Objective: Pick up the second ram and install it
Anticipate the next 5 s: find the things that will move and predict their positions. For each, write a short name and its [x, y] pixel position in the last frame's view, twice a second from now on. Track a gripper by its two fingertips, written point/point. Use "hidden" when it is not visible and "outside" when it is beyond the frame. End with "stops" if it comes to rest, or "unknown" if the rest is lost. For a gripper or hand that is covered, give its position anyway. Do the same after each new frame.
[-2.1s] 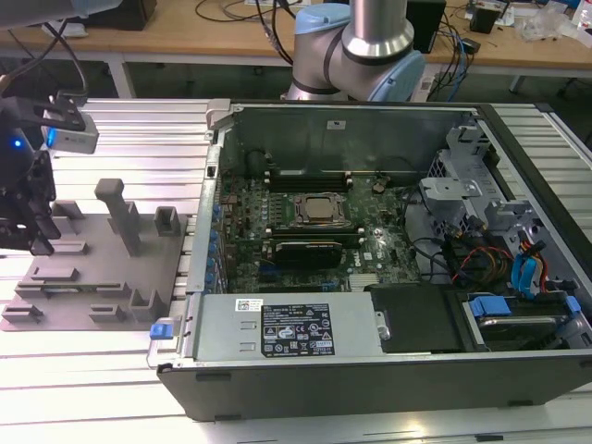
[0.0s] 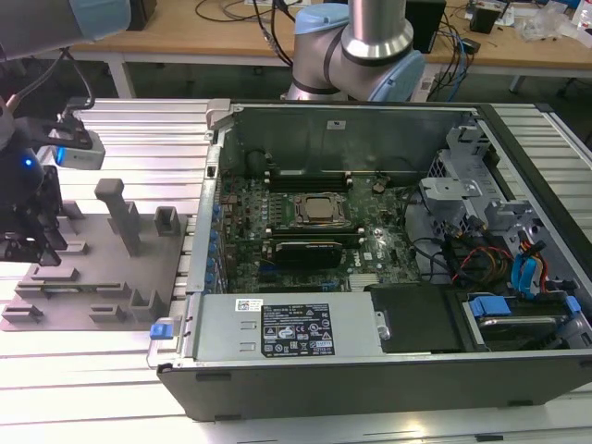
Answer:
gripper: [51, 265]/[58, 248] [53, 269]/[61, 253] [56, 273]/[63, 257] [58, 277]/[65, 260] [61, 280]/[67, 263] [63, 284]/[70, 268] [65, 288]/[72, 273] [68, 292]/[74, 277] [70, 294]/[76, 280] [72, 294]/[76, 282] [73, 291]/[75, 285]

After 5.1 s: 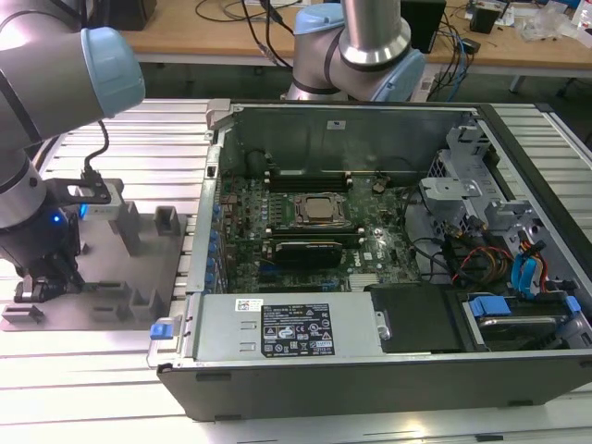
green RAM stick: [71, 288] [71, 288] [71, 288] [71, 287] [67, 284] [64, 280] [61, 276] [58, 271] [54, 267] [50, 263] [46, 258]
gripper: [73, 290]/[75, 286] [73, 290]/[75, 286] [73, 290]/[75, 286] [73, 289]/[74, 285] [70, 287]/[72, 282] [67, 283]/[69, 278] [64, 279]/[66, 274] [60, 274]/[62, 269] [57, 270]/[58, 265] [53, 266]/[55, 261] [49, 262]/[51, 256]

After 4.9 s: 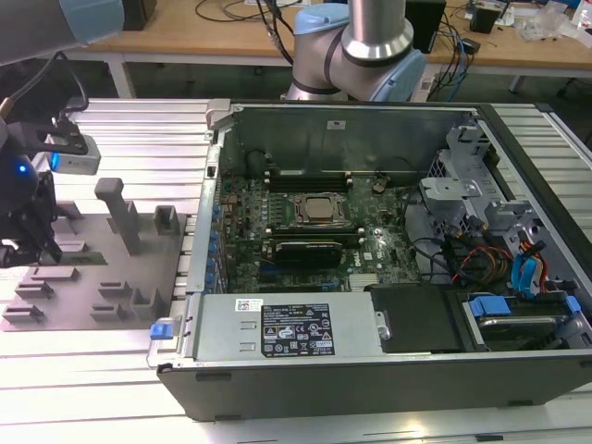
green RAM stick: [47, 259] [43, 254] [39, 249] [35, 244] [31, 240] [24, 228] [17, 215] [9, 201] [2, 188] [0, 181] [4, 180]
gripper: [50, 263]/[52, 257] [46, 258]/[48, 252] [42, 253]/[44, 247] [37, 248]/[40, 243] [33, 243]/[36, 238] [26, 231]/[28, 226] [18, 218]/[19, 212] [10, 204]/[11, 199] [2, 190]/[2, 185] [0, 184]/[0, 179] [4, 183]/[6, 178]

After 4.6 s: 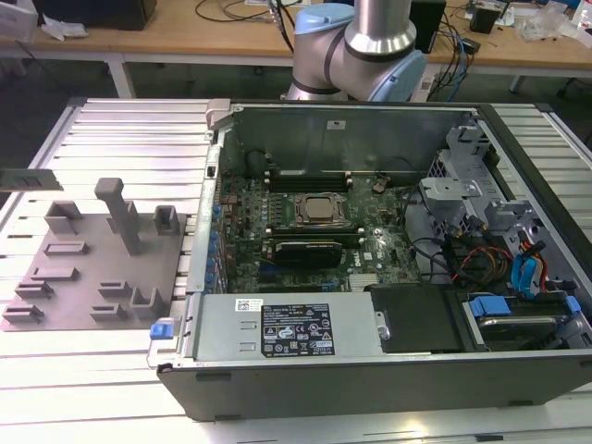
green RAM stick: [0, 180] [5, 180] [23, 179] [52, 179] [70, 179] [89, 179] [107, 179] [126, 179] [148, 178] [172, 178] [193, 178]
gripper: [0, 183]/[0, 178] [5, 183]/[7, 178] [25, 183]/[28, 178] [54, 183]/[56, 178] [72, 183]/[75, 177] [91, 183]/[93, 177] [110, 182]/[112, 177] [129, 182]/[130, 177] [151, 182]/[153, 176] [174, 182]/[176, 176] [195, 181]/[197, 176]

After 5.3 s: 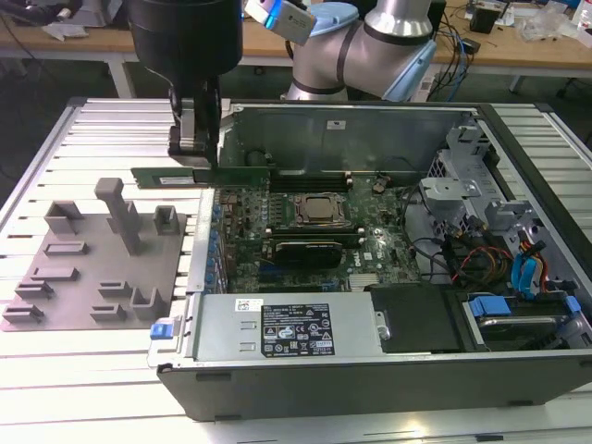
green RAM stick: [202, 178] [219, 177] [241, 176] [266, 175] [286, 166] [306, 158] [326, 149] [344, 142] [360, 138] [370, 135] [382, 132]
gripper: [204, 181]/[205, 176] [222, 181]/[223, 175] [245, 180]/[246, 174] [272, 179]/[272, 173] [292, 170]/[292, 164] [312, 161]/[312, 156] [332, 152]/[331, 148] [350, 145]/[350, 141] [366, 141]/[365, 136] [377, 138]/[376, 133] [389, 135]/[388, 130]

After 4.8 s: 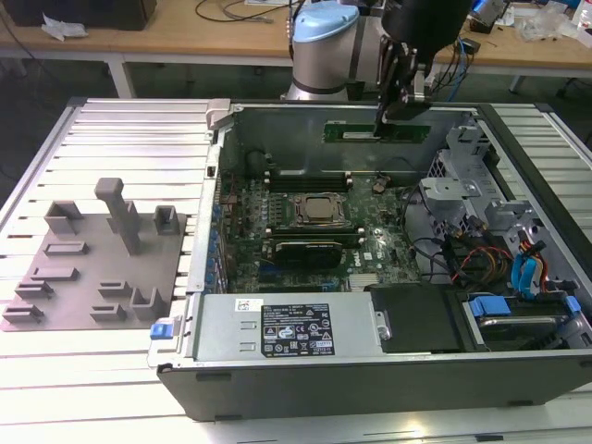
green RAM stick: [376, 133] [390, 131] [404, 129] [410, 129] [405, 131] [394, 151] [381, 163] [366, 172] stops
gripper: [383, 136]/[382, 131] [397, 134]/[396, 129] [411, 131]/[410, 126] [417, 131]/[416, 126] [411, 133]/[410, 129] [400, 153]/[399, 148] [387, 166]/[386, 162] [373, 175]/[372, 170] stops

